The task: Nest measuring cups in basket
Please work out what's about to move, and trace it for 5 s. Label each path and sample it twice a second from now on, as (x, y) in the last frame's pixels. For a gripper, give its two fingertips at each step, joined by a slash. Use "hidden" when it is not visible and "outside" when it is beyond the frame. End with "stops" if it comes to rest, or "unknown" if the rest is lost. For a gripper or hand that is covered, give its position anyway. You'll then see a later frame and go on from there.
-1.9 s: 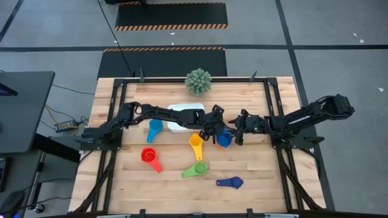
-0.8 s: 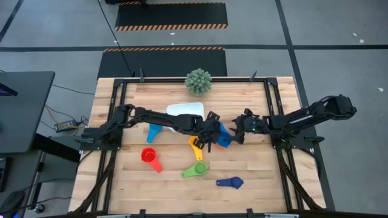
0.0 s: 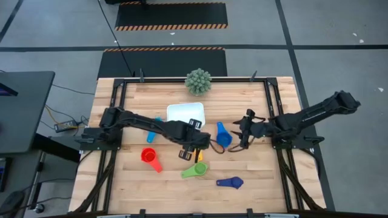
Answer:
robot's left gripper: (196, 137)/(194, 144) (191, 149)/(189, 156) (182, 153)/(181, 160) (172, 146)/(172, 153) (166, 142)/(167, 149) (159, 137)/(160, 144) (154, 125)/(156, 131) (158, 130)/(160, 136) (158, 125)/(160, 131) (158, 125)/(161, 131) (160, 130)/(160, 131)
robot's right gripper: (231, 132)/(232, 124) (229, 142)/(229, 133) (230, 146)/(230, 138) (228, 149)/(228, 140) (227, 150)/(227, 141) (226, 148)/(226, 139) (222, 138)/(223, 129) (221, 132)/(222, 124) stops

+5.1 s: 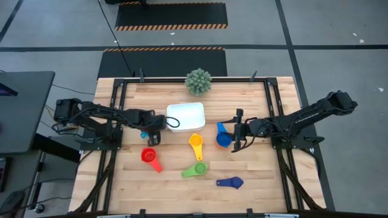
teal measuring cup: (152, 128) (152, 131) (159, 138) (165, 144) (169, 147) stops
robot's left gripper: (158, 131)/(158, 131) (156, 142)/(156, 142) (167, 150)/(167, 150) (169, 153)/(169, 154) (169, 153)/(168, 155) (171, 151)/(170, 154) (166, 150)/(168, 152) (155, 154)/(158, 155) (152, 155)/(157, 156) (154, 158)/(156, 159) (150, 167)/(150, 168)
robot's right gripper: (220, 131)/(221, 123) (220, 132)/(221, 123) (220, 133)/(221, 124) (220, 133)/(221, 125) (220, 134)/(221, 125) (220, 134)/(221, 125) (220, 136)/(220, 128) (221, 139)/(220, 131) stops

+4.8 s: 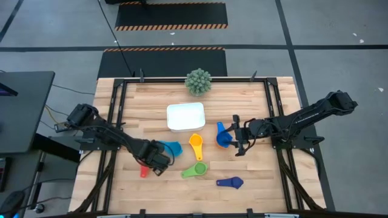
red measuring cup: (147, 163) (154, 164) (160, 163) (164, 160) (165, 166) stops
robot's left gripper: (152, 162)/(153, 163) (151, 170)/(151, 171) (160, 169)/(159, 169) (163, 165)/(162, 166) (163, 172)/(162, 172) (164, 171)/(161, 172) (164, 167)/(160, 171) (167, 155)/(163, 160) (173, 150)/(169, 155) (172, 151)/(168, 155) (170, 152)/(168, 155)

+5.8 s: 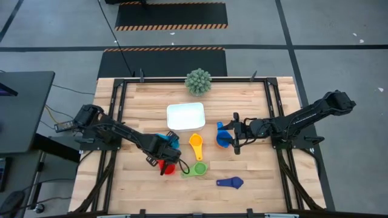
teal measuring cup: (169, 141) (167, 158) (163, 163) (165, 164) (165, 165) (166, 166) (167, 168) (169, 170) stops
robot's left gripper: (168, 148)/(168, 148) (165, 165)/(164, 165) (163, 168)/(162, 168) (162, 171)/(162, 172) (163, 171)/(160, 173) (162, 162)/(160, 165) (165, 156)/(159, 165) (165, 157)/(158, 165) (168, 161)/(161, 169) (170, 161)/(164, 169) (170, 163)/(165, 168)

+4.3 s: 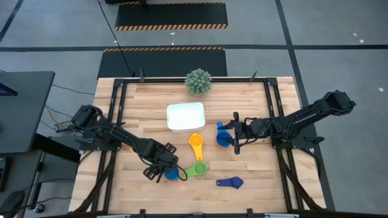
teal measuring cup: (169, 170) (170, 170) (172, 169) (178, 164) (189, 155) (199, 143) (209, 136) (216, 130) (217, 131) (218, 133) (215, 134)
red measuring cup: (169, 170) (170, 170) (172, 169) (178, 164) (190, 155) (202, 143) (211, 137) (218, 132) (219, 133) (220, 135) (217, 136)
robot's left gripper: (169, 161)/(162, 170) (169, 164)/(163, 169) (171, 161)/(166, 165) (177, 157)/(172, 161) (192, 145)/(186, 149) (201, 133)/(196, 137) (211, 125)/(207, 129) (218, 122)/(213, 126) (220, 123)/(214, 126) (221, 125)/(215, 127) (216, 127)/(211, 130)
robot's right gripper: (217, 137)/(217, 129) (217, 137)/(217, 129) (217, 138)/(217, 130) (220, 139)/(220, 131) (226, 140)/(227, 133) (233, 140)/(235, 134) (237, 141)/(239, 134) stops

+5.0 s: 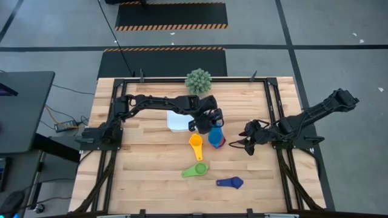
robot's left gripper: (216, 127)/(211, 130) (211, 131)/(205, 133) (214, 131)/(207, 133) (216, 129)/(209, 130) (214, 125)/(207, 127) (215, 128)/(208, 130) (214, 132)/(209, 135) (207, 137)/(202, 141) (194, 136)/(191, 141) (188, 138)/(186, 143) (178, 140)/(176, 145)
robot's right gripper: (237, 141)/(239, 135) (236, 142)/(238, 135) (236, 142)/(238, 135) (235, 139)/(237, 132) (232, 139)/(234, 132) (226, 137)/(228, 130) (226, 139)/(226, 131) (225, 140)/(223, 132) (222, 140)/(221, 131) (220, 141)/(217, 132) (220, 137)/(215, 130)

